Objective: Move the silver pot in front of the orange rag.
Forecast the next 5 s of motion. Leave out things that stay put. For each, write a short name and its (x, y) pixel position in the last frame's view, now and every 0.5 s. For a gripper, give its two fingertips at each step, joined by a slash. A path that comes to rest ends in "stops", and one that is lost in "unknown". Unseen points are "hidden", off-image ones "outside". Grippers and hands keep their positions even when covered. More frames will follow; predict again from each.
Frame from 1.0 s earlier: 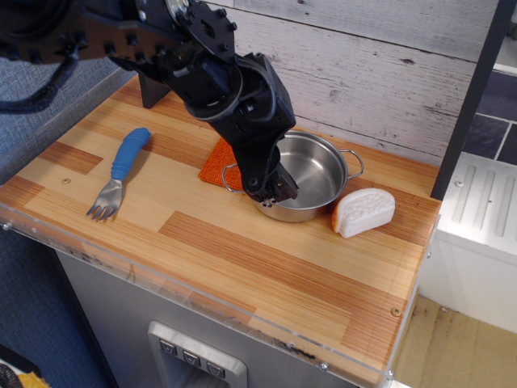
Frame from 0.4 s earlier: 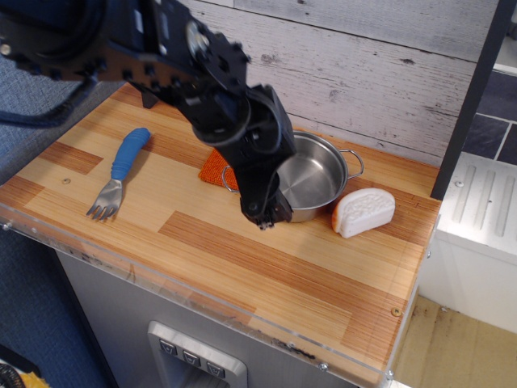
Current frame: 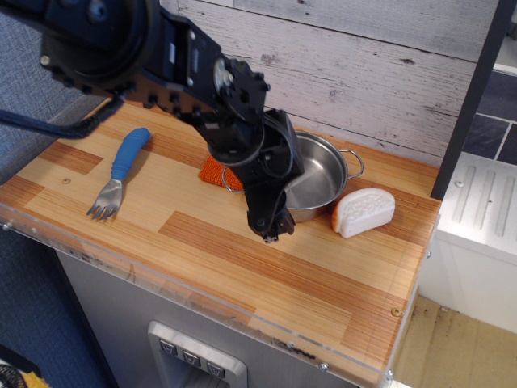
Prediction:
silver pot: (294, 175) (293, 175) (288, 174) (281, 165) (277, 130) (241, 186) (217, 230) (201, 235) stops
black robot gripper: (288, 232)/(288, 177) (292, 242)/(293, 193) (296, 216)/(294, 205) (295, 207)/(294, 198) (297, 170)/(295, 162) (260, 229)/(260, 219) (236, 272)/(237, 262) (219, 283)/(222, 264) (217, 294)/(224, 245) (249, 248)/(245, 196) (272, 203)/(257, 147)

